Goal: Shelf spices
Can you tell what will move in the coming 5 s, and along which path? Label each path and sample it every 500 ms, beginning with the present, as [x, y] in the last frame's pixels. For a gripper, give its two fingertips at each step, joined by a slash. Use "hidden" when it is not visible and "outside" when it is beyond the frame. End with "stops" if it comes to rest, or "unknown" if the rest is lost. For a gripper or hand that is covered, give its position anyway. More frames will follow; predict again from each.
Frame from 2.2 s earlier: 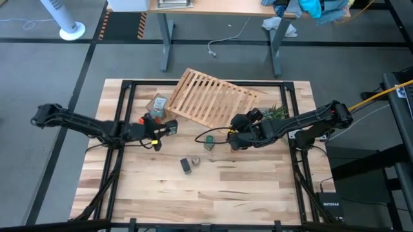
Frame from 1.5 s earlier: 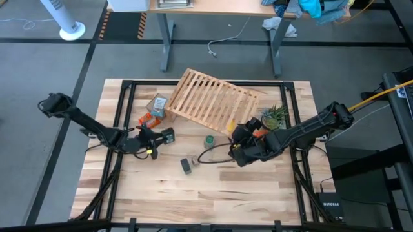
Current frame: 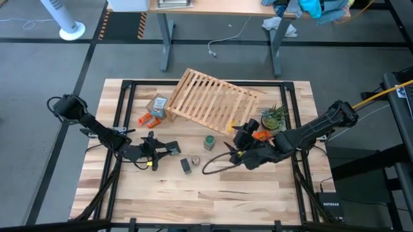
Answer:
robot's right gripper: [224, 142]/[232, 128] [228, 148]/[235, 132] [227, 148]/[234, 133] [227, 151]/[234, 135] [228, 162]/[232, 145] [231, 165]/[232, 147] [242, 161]/[242, 146] [247, 159]/[247, 145] stops

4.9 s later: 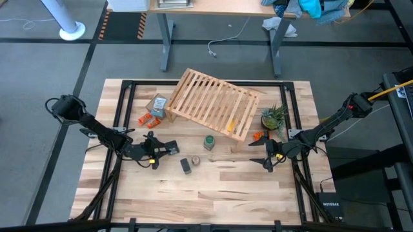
black spice tin with label: [172, 148] [172, 148] [171, 148] [172, 148] [175, 150] [177, 151] [176, 149] [178, 147] [180, 145] stops
robot's left gripper: [170, 147]/[171, 151] [170, 147]/[171, 152] [169, 143]/[172, 152] [170, 146]/[172, 155] [175, 150]/[177, 158] [177, 147]/[181, 156] [177, 139]/[182, 146] [178, 136]/[185, 140] [177, 131]/[185, 134] [178, 130]/[187, 133] [183, 134]/[191, 139]

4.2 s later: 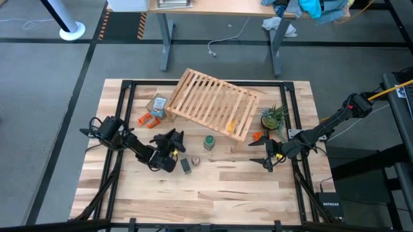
robot's left gripper: [176, 130]/[184, 132] [182, 132]/[191, 137] [183, 134]/[192, 140] [184, 133]/[193, 140] [185, 134]/[195, 142] [185, 133]/[197, 143] [185, 132]/[197, 143] [181, 145]/[190, 159] [177, 151]/[185, 163] [173, 149]/[182, 161] [173, 149]/[183, 162]

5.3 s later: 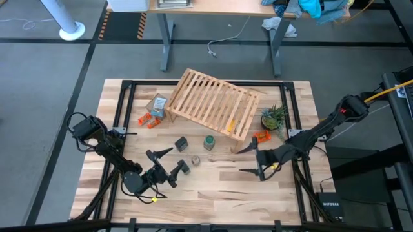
robot's left gripper: [173, 148]/[183, 162] [171, 155]/[180, 169] [170, 156]/[180, 171] [175, 160]/[182, 176] [177, 167]/[181, 183] [179, 173]/[182, 189] [179, 173]/[181, 189] [180, 171]/[183, 187] [179, 173]/[182, 187] [180, 175]/[181, 180] [182, 172]/[182, 172]
robot's right gripper: [239, 170]/[236, 154] [235, 175]/[232, 159] [240, 185]/[233, 170] [233, 174]/[231, 159] [216, 183]/[215, 169] [203, 181]/[204, 171] [196, 175]/[196, 167] [193, 171]/[194, 164] [193, 171]/[194, 164] [189, 176]/[190, 168] [188, 176]/[189, 169]

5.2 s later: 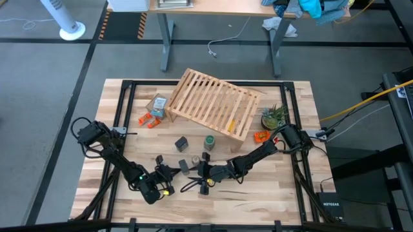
robot's left gripper: [182, 170]/[182, 170] [182, 167]/[182, 167] [182, 166]/[182, 166] [177, 170]/[177, 170] [177, 173]/[177, 173] [177, 172]/[177, 172] [176, 175]/[176, 175] [176, 174]/[176, 174] [172, 162]/[172, 162] [172, 151]/[172, 151] [173, 150]/[173, 150]
robot's right gripper: [188, 177]/[189, 170] [184, 184]/[184, 177] [180, 187]/[180, 179] [183, 185]/[183, 178] [183, 182]/[184, 175] [180, 177]/[181, 169] [180, 181]/[181, 174] [182, 171]/[184, 164] [180, 155]/[182, 147] [181, 145]/[183, 138] [181, 146]/[183, 139]

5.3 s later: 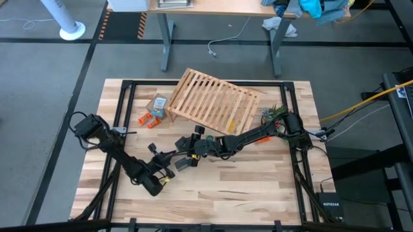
black spice tin with label: [181, 144] [183, 144] [184, 145] [185, 146] [186, 146] [186, 146] [187, 146] [184, 148] [176, 154] [166, 157] [166, 157]
robot's left gripper: [176, 151]/[176, 151] [179, 148]/[179, 148] [178, 145]/[178, 145] [178, 142]/[178, 142] [177, 146]/[177, 146] [177, 156]/[177, 156] [184, 149]/[184, 149] [184, 151]/[184, 151] [174, 157]/[174, 157] [166, 159]/[166, 159] [166, 173]/[166, 173]
robot's right gripper: [181, 146]/[183, 139] [183, 148]/[185, 141] [182, 153]/[183, 146] [181, 154]/[182, 147] [182, 151]/[184, 144] [184, 148]/[186, 140] [184, 147]/[186, 139] [184, 147]/[186, 140] [184, 149]/[186, 141] [183, 151]/[184, 143] [176, 156]/[177, 148]

